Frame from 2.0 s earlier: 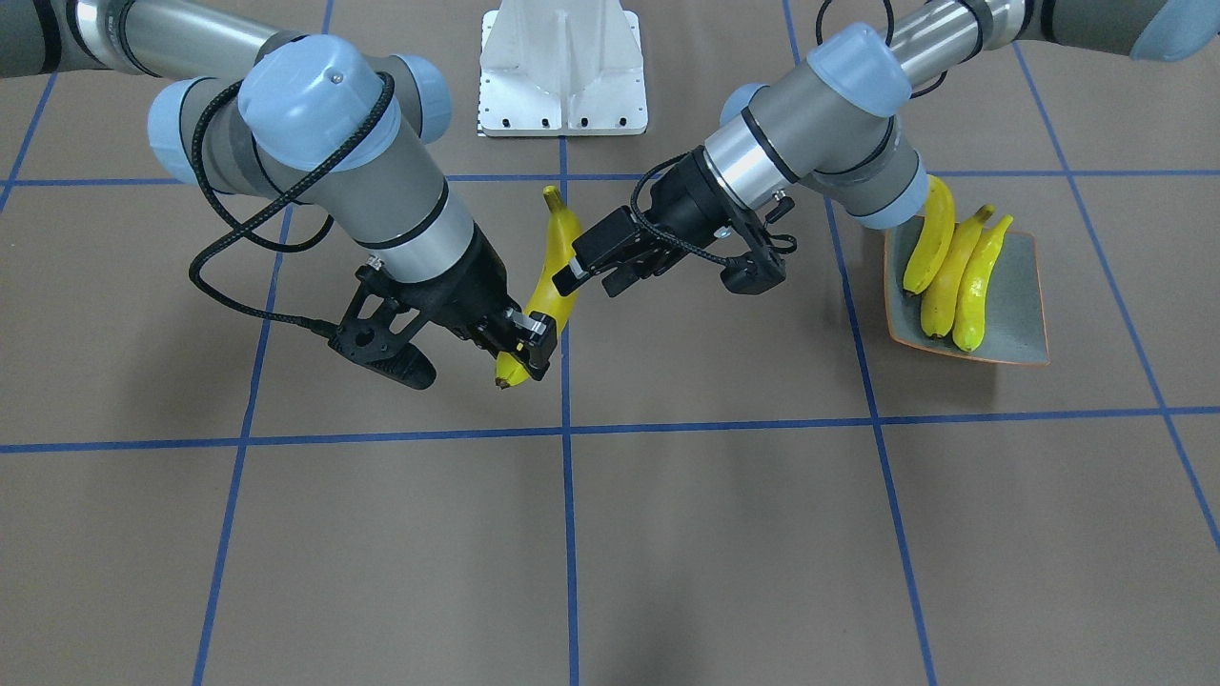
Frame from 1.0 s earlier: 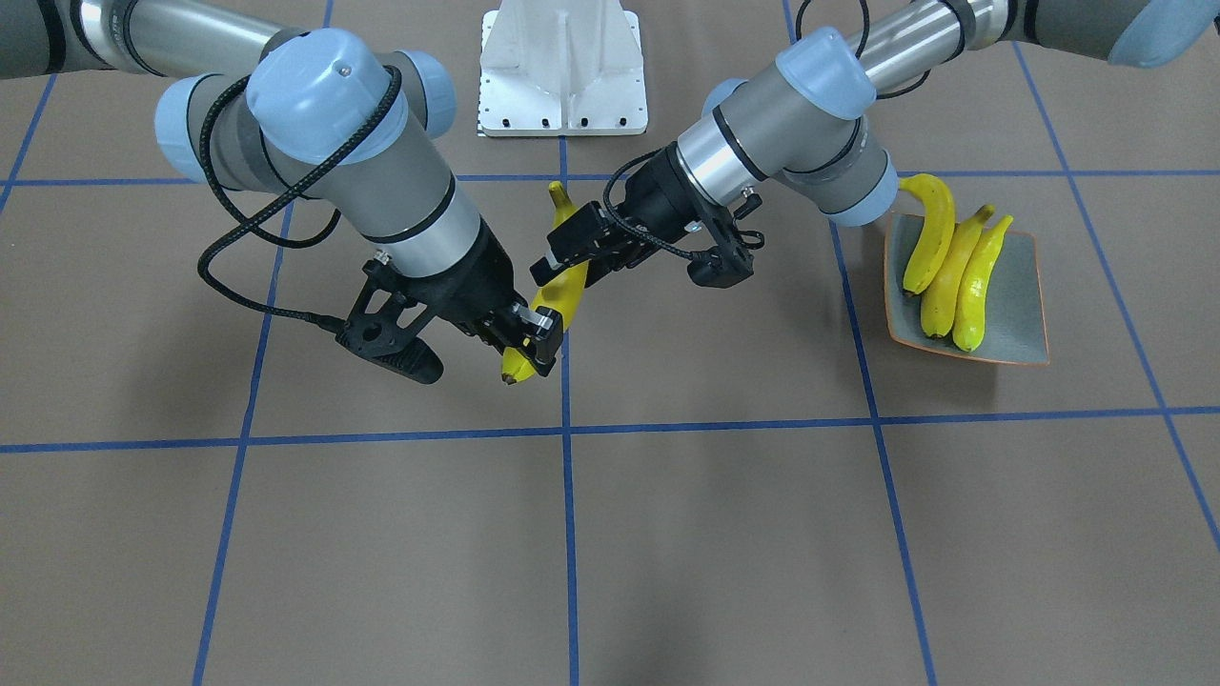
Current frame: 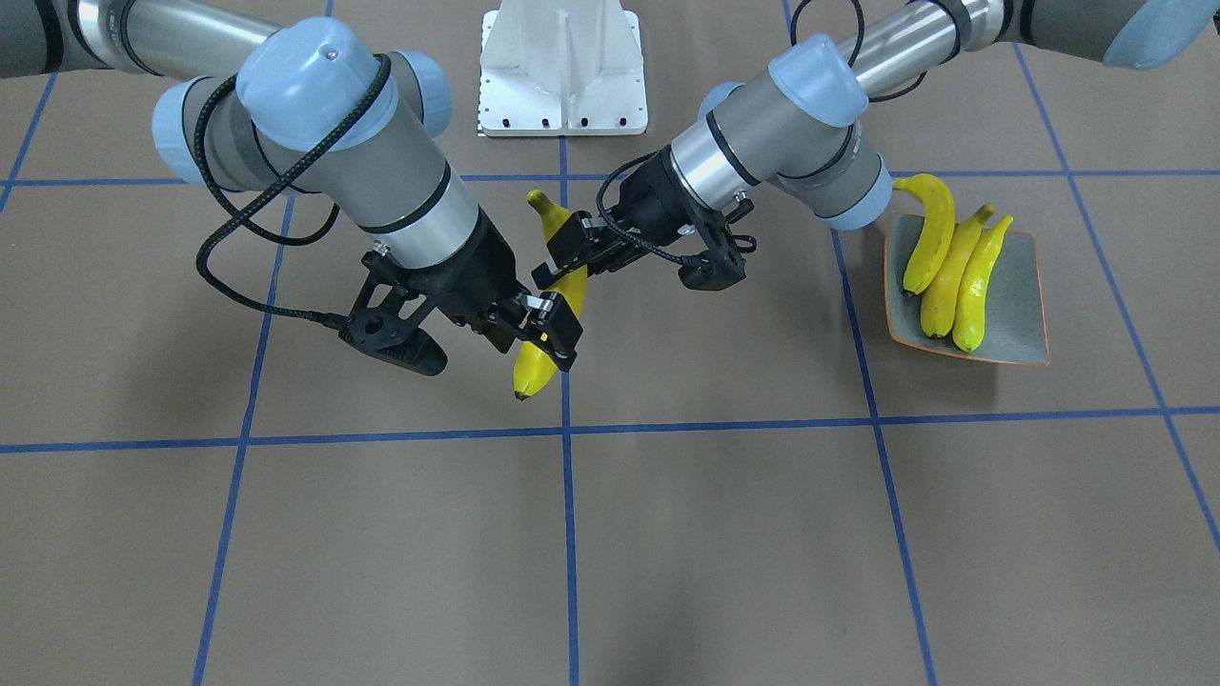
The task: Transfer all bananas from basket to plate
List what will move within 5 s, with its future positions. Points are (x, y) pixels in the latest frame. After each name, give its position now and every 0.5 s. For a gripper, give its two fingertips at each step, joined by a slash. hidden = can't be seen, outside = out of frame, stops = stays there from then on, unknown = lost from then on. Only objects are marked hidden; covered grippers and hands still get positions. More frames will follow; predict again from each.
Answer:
yellow banana: (559, 299) (565, 299) (674, 305) (854, 302) (962, 293) (1001, 290) (1017, 294) (1020, 295) (1020, 295) (1006, 293) (999, 292)
robot's left gripper: (558, 285)/(535, 284) (563, 284)/(541, 283) (654, 287)/(635, 288) (862, 287)/(847, 289) (958, 283)/(942, 283) (1005, 283)/(987, 280) (1014, 287)/(996, 283) (1020, 290)/(1002, 285) (1023, 290)/(1005, 286) (1038, 290)/(1005, 281) (1051, 299)/(1017, 290)
robot's right gripper: (565, 363)/(514, 348) (566, 364)/(496, 345) (482, 408)/(416, 380) (421, 434)/(357, 404) stops

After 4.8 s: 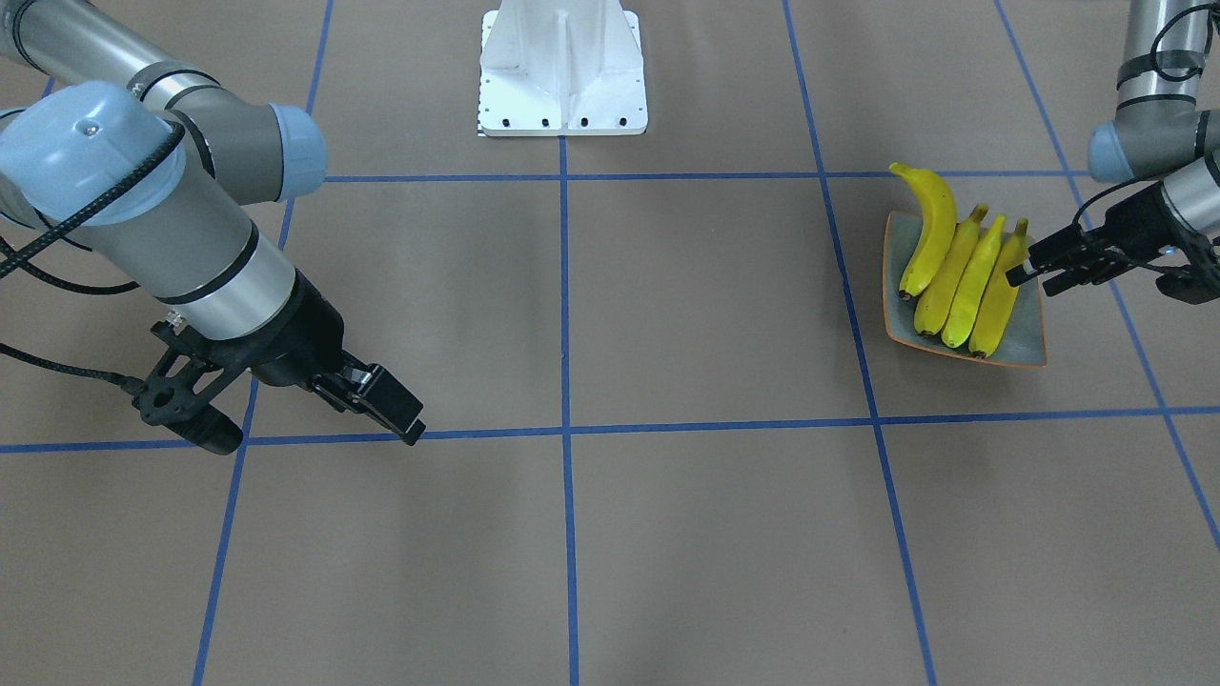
robot's left gripper: (1041, 292)/(1006, 282) (1068, 318)/(1034, 309) (1143, 371)/(1104, 363) outside/(1218, 419) outside outside outside outside outside outside outside
robot's right gripper: (416, 435)/(352, 406) (403, 438)/(339, 409) (232, 466)/(161, 444) outside outside outside outside outside stops

